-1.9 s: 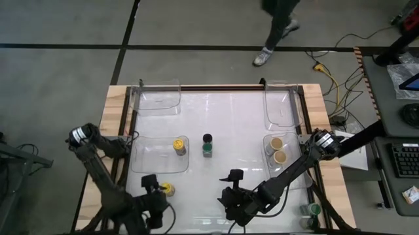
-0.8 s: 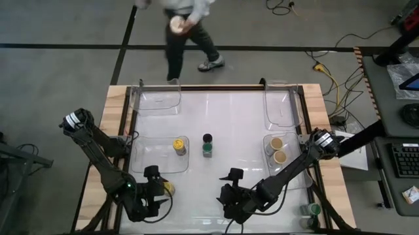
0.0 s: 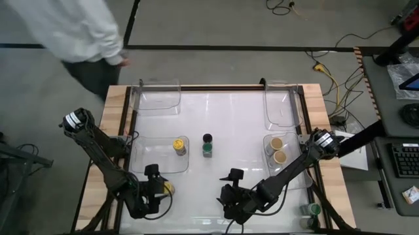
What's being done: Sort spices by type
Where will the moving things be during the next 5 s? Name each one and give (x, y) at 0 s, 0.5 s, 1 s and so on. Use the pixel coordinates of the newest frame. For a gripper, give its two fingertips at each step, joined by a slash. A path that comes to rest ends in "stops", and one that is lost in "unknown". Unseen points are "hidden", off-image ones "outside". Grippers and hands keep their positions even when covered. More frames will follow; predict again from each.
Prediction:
yellow-capped spice jar: (168, 189) (169, 190) (167, 179) (164, 165) (161, 151) (164, 147) (167, 147) stops
robot's left gripper: (168, 182)/(168, 195) (169, 183)/(169, 194) (166, 174)/(168, 186) (160, 152)/(163, 162) (159, 143)/(162, 152) (166, 140)/(168, 149) (168, 139)/(170, 148) (168, 140)/(170, 149) stops

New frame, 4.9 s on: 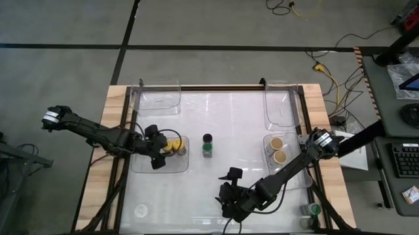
green-capped spice jar: (208, 150) (208, 150) (208, 150) (208, 150) (208, 150) (208, 150) (210, 151) (215, 160) (221, 168) (221, 166) (220, 163)
robot's left gripper: (168, 140)/(170, 152) (167, 138)/(170, 151) (169, 133)/(172, 147) (187, 137)/(189, 152) (200, 143)/(204, 157) (203, 143)/(209, 156) (206, 145)/(212, 157) (213, 153)/(217, 166) (214, 160)/(217, 174) stops
robot's right gripper: (216, 197)/(219, 179) (216, 197)/(219, 179) (216, 198)/(219, 180) (217, 194)/(221, 177) (221, 189)/(226, 173) (225, 186)/(231, 170) (226, 186)/(231, 171) (229, 186)/(234, 171) (227, 187)/(232, 171) (226, 173)/(233, 160) (227, 164)/(235, 152)

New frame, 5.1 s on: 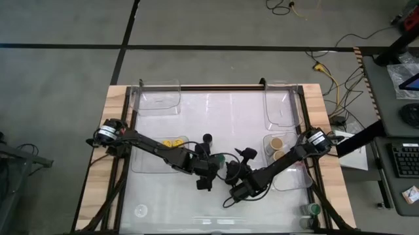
green-capped spice jar: (219, 162) (219, 160) (223, 165) (226, 167) (226, 168) (225, 168) (224, 167) (223, 164) (225, 161) (225, 164) (226, 160)
robot's left gripper: (213, 159)/(214, 173) (216, 153)/(216, 167) (224, 156)/(221, 169) (230, 162)/(226, 175) (230, 163)/(225, 175) (227, 163)/(222, 176) (224, 165)/(219, 177) (222, 162)/(217, 175) (223, 156)/(219, 169) (229, 158)/(226, 171) (230, 157)/(230, 165)
robot's right gripper: (227, 162)/(235, 150) (233, 156)/(240, 145) (234, 163)/(241, 151) (234, 162)/(241, 151) (233, 162)/(241, 150) (228, 182)/(232, 167) (227, 170)/(231, 157) (232, 164)/(236, 151) (234, 164)/(240, 150) (241, 162)/(248, 149) (241, 162)/(248, 148)

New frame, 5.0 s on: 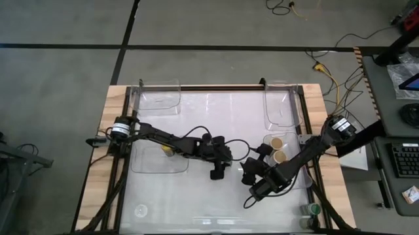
green-capped spice jar: (226, 160) (223, 145) (184, 103) (171, 87) (172, 87) (170, 87) (171, 92) stops
robot's left gripper: (230, 157)/(230, 165) (227, 141)/(226, 150) (182, 91)/(185, 98) (169, 82)/(173, 87) (173, 83)/(175, 89) (171, 87)/(172, 92) (173, 89)/(173, 95) (174, 87)/(174, 94) (172, 86)/(172, 93) stops
robot's right gripper: (241, 162)/(248, 148) (241, 161)/(249, 147) (241, 160)/(249, 147) (241, 142)/(250, 128) (247, 133)/(256, 120) stops

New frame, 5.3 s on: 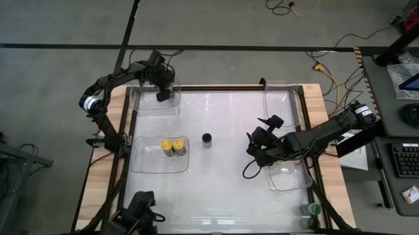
robot's left gripper: (170, 83)/(171, 93) (171, 78)/(173, 88) (190, 99)/(188, 109) (207, 136)/(203, 146) (211, 149)/(206, 160) (206, 159)/(200, 170) (204, 163)/(197, 174) stops
robot's right gripper: (247, 132)/(257, 119) (248, 130)/(258, 117) (241, 139)/(247, 122) (251, 185)/(251, 166) (286, 210)/(297, 197) (304, 217)/(315, 202) (308, 216)/(314, 200) (314, 216)/(316, 198) (317, 218)/(317, 199) stops

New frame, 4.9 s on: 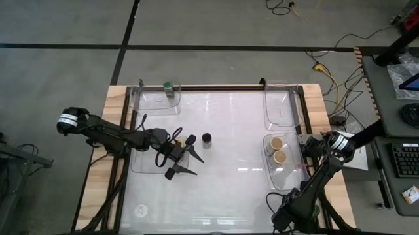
green-capped spice jar: (310, 210) (310, 210) (307, 209) (285, 202) (256, 189) (236, 172) (232, 164) (237, 163) (243, 162) (247, 161) (246, 159)
robot's left gripper: (203, 163)/(197, 174) (203, 163)/(197, 174) (203, 163)/(197, 174) (203, 164)/(197, 174) (198, 174)/(190, 184) (192, 175)/(186, 184) (187, 177)/(181, 186) (188, 177)/(182, 187) (193, 171)/(188, 182) (195, 168)/(190, 179) (195, 167)/(191, 177)
robot's right gripper: (316, 221)/(318, 203) (316, 217)/(318, 204) (313, 215)/(315, 205) (291, 217)/(295, 208) (259, 197)/(263, 190) (241, 180)/(242, 172) (238, 167)/(239, 159) (254, 157)/(254, 149) (256, 162)/(254, 154) (256, 161)/(253, 153) (255, 159)/(252, 151)

